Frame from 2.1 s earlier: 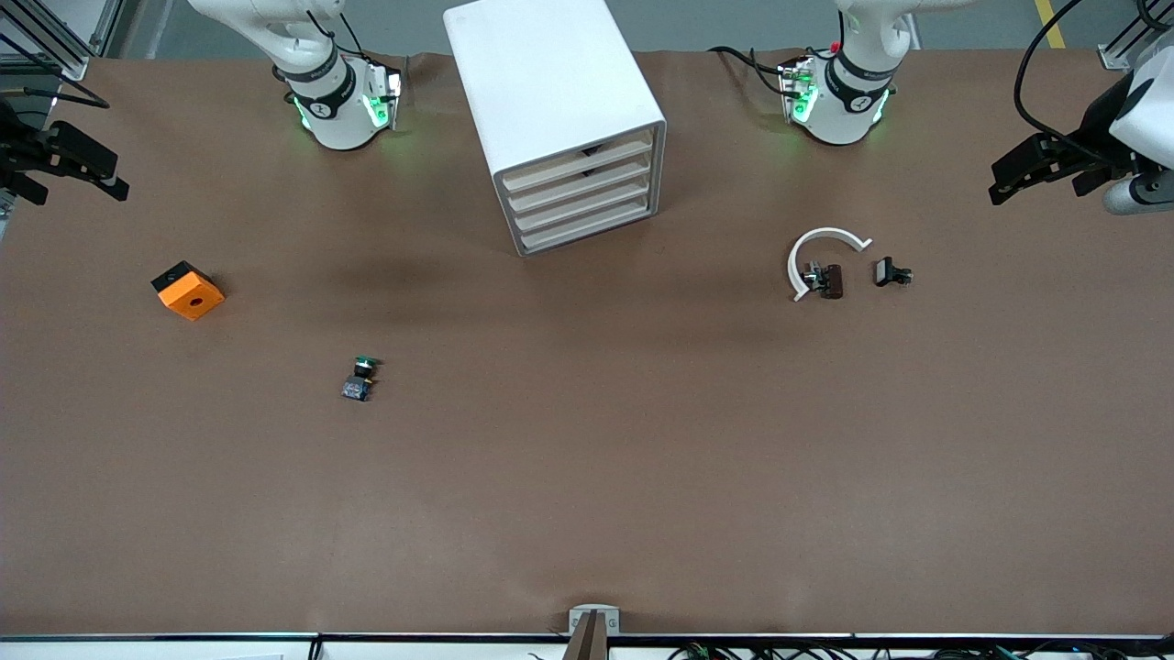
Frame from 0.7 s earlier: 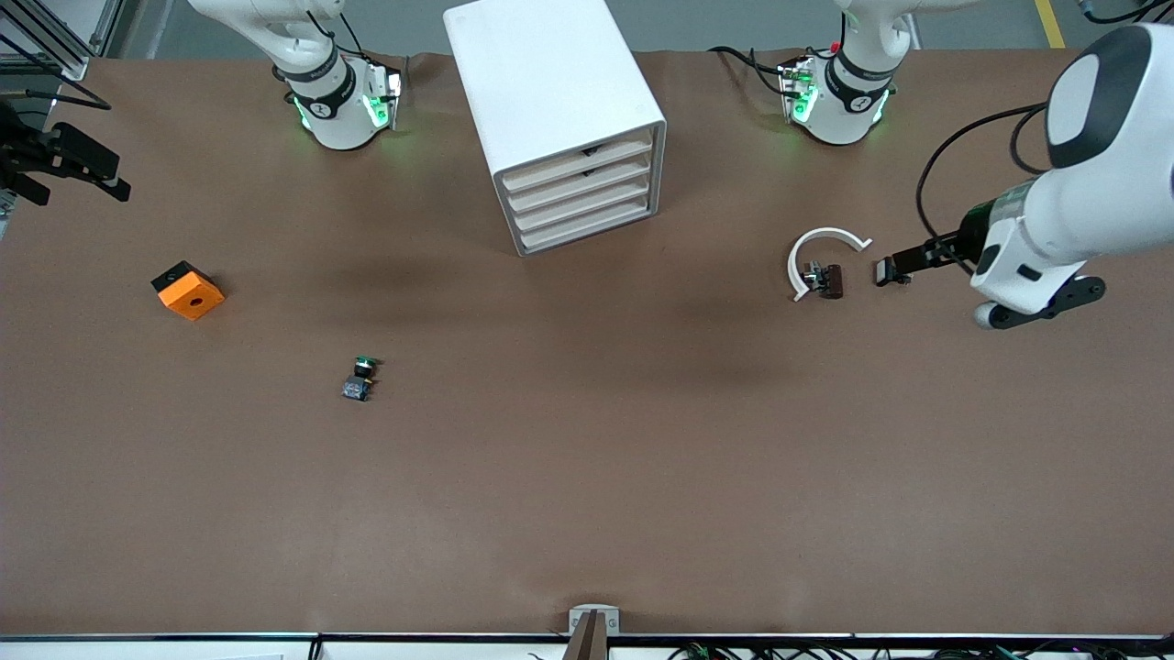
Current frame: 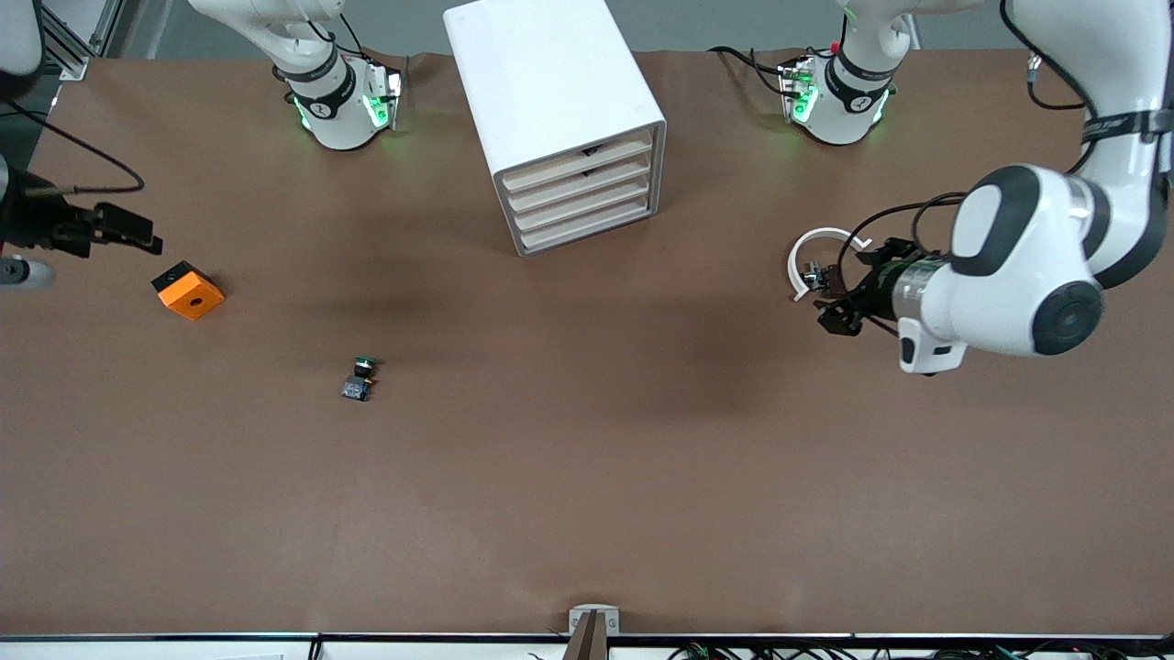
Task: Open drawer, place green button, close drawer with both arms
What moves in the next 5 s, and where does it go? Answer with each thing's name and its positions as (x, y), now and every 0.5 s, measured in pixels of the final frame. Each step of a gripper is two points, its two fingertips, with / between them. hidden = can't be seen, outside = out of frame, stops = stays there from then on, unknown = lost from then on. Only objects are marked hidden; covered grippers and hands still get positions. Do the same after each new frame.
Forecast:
robot's left gripper: (818, 305)/(855, 260) (757, 327)/(774, 275) (728, 326)/(734, 275) (678, 303)/(675, 256) (633, 279)/(627, 238) (608, 253)/(603, 227) (600, 240)/(595, 216) (589, 225)/(585, 205) (581, 209)/(578, 196) (576, 196)/(576, 193) (589, 228)/(588, 224)
robot's right gripper: (91, 251)/(158, 248) (87, 277)/(152, 278) (179, 324)/(238, 329) (263, 334)/(314, 345) (310, 356)/(358, 365) (313, 373)/(358, 386) (326, 377)/(369, 392) (338, 377)/(380, 391) (339, 380)/(381, 394) (338, 383)/(376, 395) (349, 387)/(367, 394)

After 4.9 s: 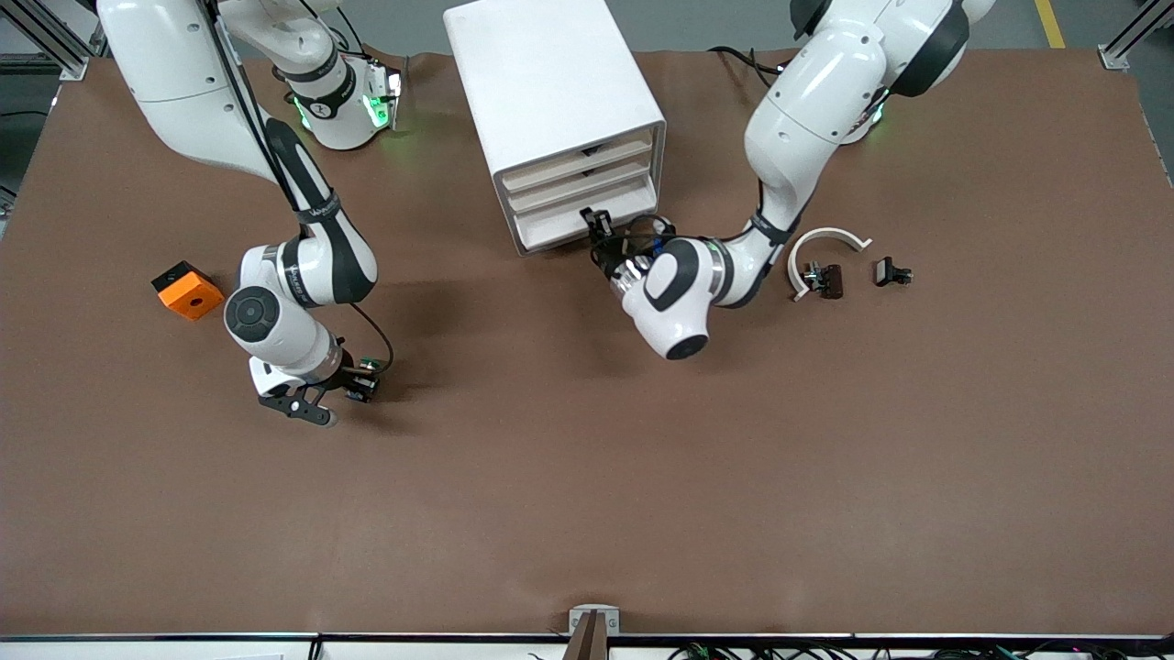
green push button: (361, 378) (364, 376) (417, 356) (490, 314) (578, 257) (617, 246) (628, 251) stops
white drawer: (572, 178) (589, 213) (603, 240) stops
robot's left gripper: (582, 213)/(581, 210) (602, 254)/(601, 251) (622, 288)/(619, 279) (641, 325)/(633, 288) (715, 346)/(708, 295) (782, 372)/(797, 318) (771, 376)/(811, 336) (720, 347)/(770, 321) (668, 339)/(717, 323) (646, 339)/(692, 326) (633, 323)/(676, 307)
robot's right gripper: (349, 387)/(367, 394) (350, 385)/(369, 392) (403, 362)/(421, 373) (475, 319)/(493, 333) (561, 261)/(577, 276) (602, 246)/(618, 260) (612, 253)/(627, 267) (615, 248)/(630, 261) (607, 241)/(639, 266) (574, 261)/(623, 280) (478, 286)/(538, 295)

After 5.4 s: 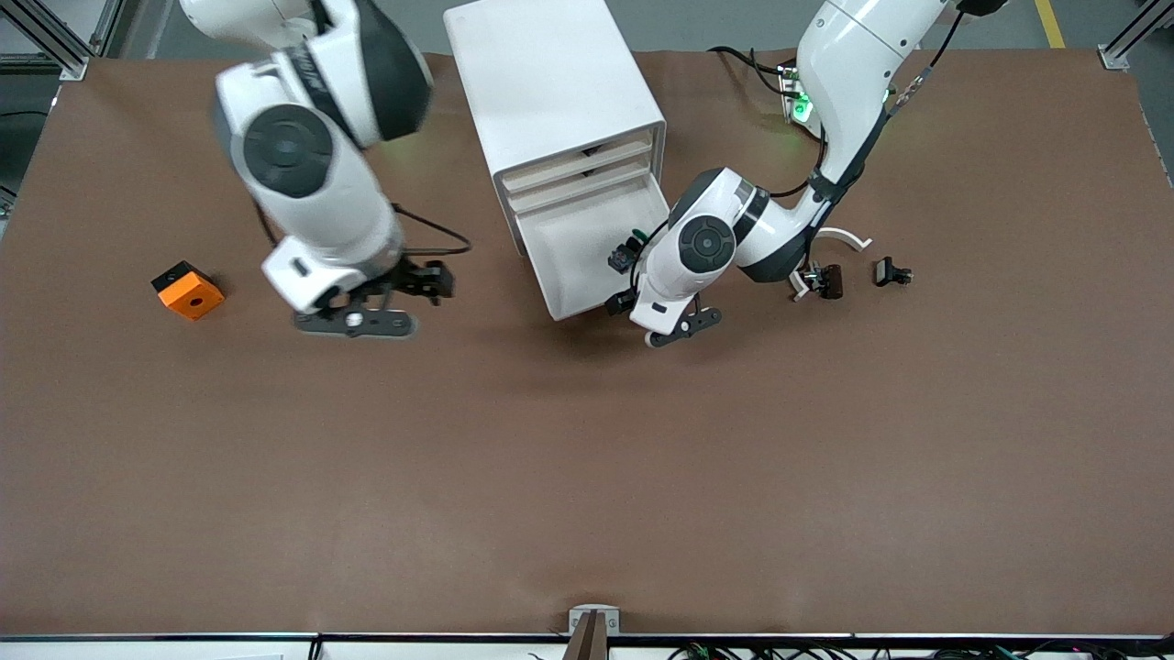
white drawer: (602, 244) (590, 218) (578, 191) (570, 172) stops
robot's left gripper: (618, 308)/(660, 290) (597, 287)/(636, 265) (582, 270)/(619, 245) (567, 245)/(603, 220) (563, 243)/(598, 216) (587, 298)/(618, 264) (698, 362)/(733, 322) (821, 382)/(855, 331) (935, 380)/(979, 335) (1058, 322)/(1124, 290) (1068, 278)/(1147, 255)
robot's right gripper: (367, 295)/(433, 298) (182, 293)/(254, 290) (91, 280)/(163, 277) (78, 278)/(150, 277) (68, 274)/(139, 275) (48, 262)/(121, 263) (21, 232)/(96, 235) (25, 213)/(99, 217) (24, 209)/(99, 212) (23, 207)/(98, 209) (30, 202)/(105, 204)

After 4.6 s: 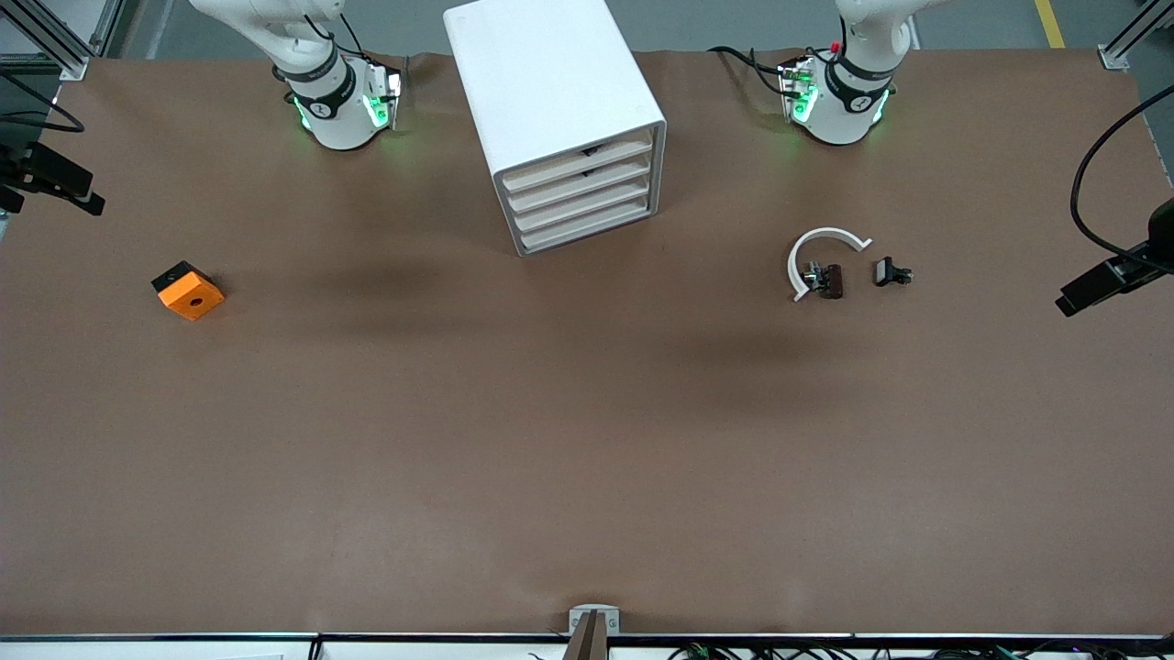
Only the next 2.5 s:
robot's left gripper: (1066, 308)/(1135, 277) (1073, 266)/(1155, 244) (1075, 240)/(1163, 226) (1032, 203)/(1114, 194) (1008, 201)/(1089, 193) (1006, 204)/(1086, 196)

